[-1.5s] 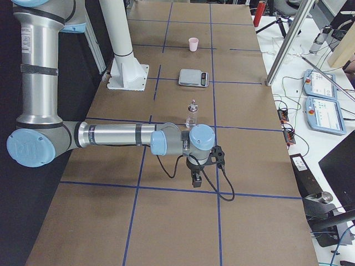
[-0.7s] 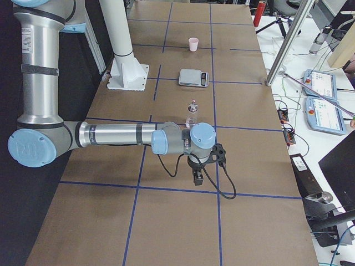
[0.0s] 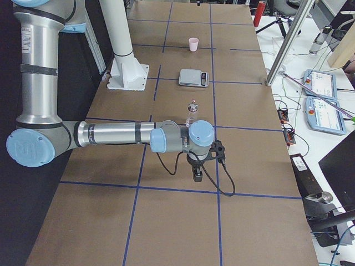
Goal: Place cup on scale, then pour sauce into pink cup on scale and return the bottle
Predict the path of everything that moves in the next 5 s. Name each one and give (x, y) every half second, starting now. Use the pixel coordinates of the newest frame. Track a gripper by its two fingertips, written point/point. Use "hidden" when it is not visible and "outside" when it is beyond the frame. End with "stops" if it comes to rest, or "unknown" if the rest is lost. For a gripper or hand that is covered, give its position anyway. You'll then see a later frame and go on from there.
pink cup: (193, 44) (193, 44) (193, 44) (193, 44) (193, 44) (193, 43) (193, 45) (193, 52) (193, 59) (193, 66) (193, 70)
robot's left gripper: (203, 3)/(200, 6) (199, 21)/(198, 24) (195, 33)/(194, 37) (194, 37)/(193, 41) (193, 39)/(193, 42) (193, 41)/(193, 41) (195, 39)/(195, 39) (194, 43)/(194, 44) (193, 58)/(193, 58) (193, 65)/(193, 65) (193, 65)/(193, 66)
robot's right gripper: (192, 159)/(196, 178) (193, 156)/(197, 174) (192, 156)/(197, 174) (191, 157)/(196, 175) (191, 157)/(195, 175) (191, 157)/(195, 176) (190, 156)/(194, 174) (190, 149)/(194, 167) (188, 146)/(193, 164) stops

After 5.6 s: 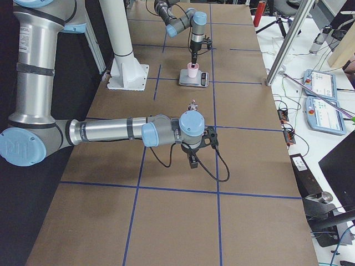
robot's left gripper: (194, 63)/(194, 67) (195, 52)/(195, 56) (200, 35)/(199, 38) (202, 32)/(201, 35) (207, 26)/(206, 30) (212, 17)/(210, 21) (215, 11)/(213, 15) stops
robot's right gripper: (187, 145)/(192, 163) (191, 137)/(194, 154) (188, 116)/(189, 133) (181, 101)/(182, 117) (176, 99)/(176, 113) (176, 102)/(176, 114) (182, 106)/(181, 117) (182, 109)/(182, 120) (183, 109)/(182, 120) (185, 112)/(184, 122) (190, 111)/(189, 122)

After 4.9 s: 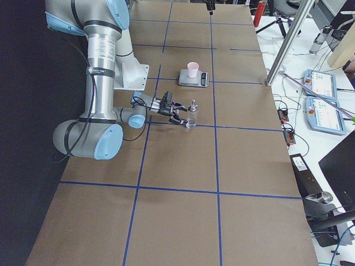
clear glass sauce bottle: (192, 115) (193, 114) (193, 115) (193, 115) (198, 105) (200, 93) (201, 84) (201, 79) (200, 76) (198, 77) (196, 77)
robot's right gripper: (188, 111)/(187, 122) (192, 110)/(192, 121) (192, 113)/(192, 123) (196, 114)/(196, 123) (201, 105)/(201, 112) (203, 94)/(204, 99) (202, 87)/(204, 90) (202, 84)/(204, 85) (201, 82)/(203, 80) (199, 81)/(201, 77) (199, 83)/(201, 77)

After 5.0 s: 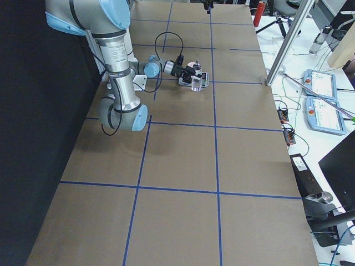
clear glass sauce bottle: (196, 77) (197, 79) (197, 78) (198, 76) (198, 75) (199, 74) (199, 73) (197, 72) (194, 71) (192, 75) (192, 84)
robot's right gripper: (199, 83)/(201, 78) (200, 84)/(202, 77) (201, 82)/(203, 75) (201, 81)/(203, 73) (202, 80)/(204, 71) (201, 78)/(203, 68) (201, 77)/(203, 68) (200, 77)/(202, 68) (198, 78)/(199, 71) (195, 80)/(197, 79) (194, 91)/(195, 94)

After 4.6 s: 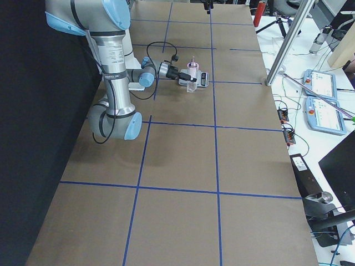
clear glass sauce bottle: (192, 76) (192, 87) (193, 98) (193, 108) stops
robot's right gripper: (195, 82)/(196, 82) (194, 93)/(195, 98) (196, 101)/(195, 109) (197, 108)/(196, 115) (197, 109)/(196, 116) (198, 109)/(198, 116) (199, 110)/(198, 117) (197, 107)/(196, 118) (191, 107)/(190, 117) (183, 112)/(183, 123) (177, 120)/(178, 132)

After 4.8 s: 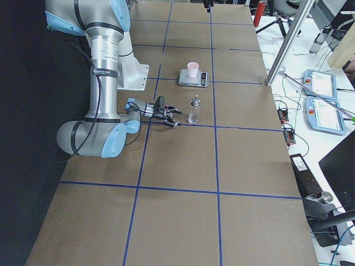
robot's left gripper: (213, 6)/(210, 12) (213, 6)/(210, 11) (213, 7)/(209, 12) (213, 8)/(210, 13) (214, 9)/(211, 14) (217, 7)/(214, 11) (218, 3)/(215, 6) outside outside outside outside
robot's right gripper: (179, 117)/(179, 128) (176, 125)/(176, 137) (174, 141)/(174, 155) (180, 162)/(180, 177) (195, 170)/(196, 186) (207, 171)/(209, 190) (200, 169)/(203, 188) (199, 161)/(203, 181) (194, 154)/(198, 173) stops

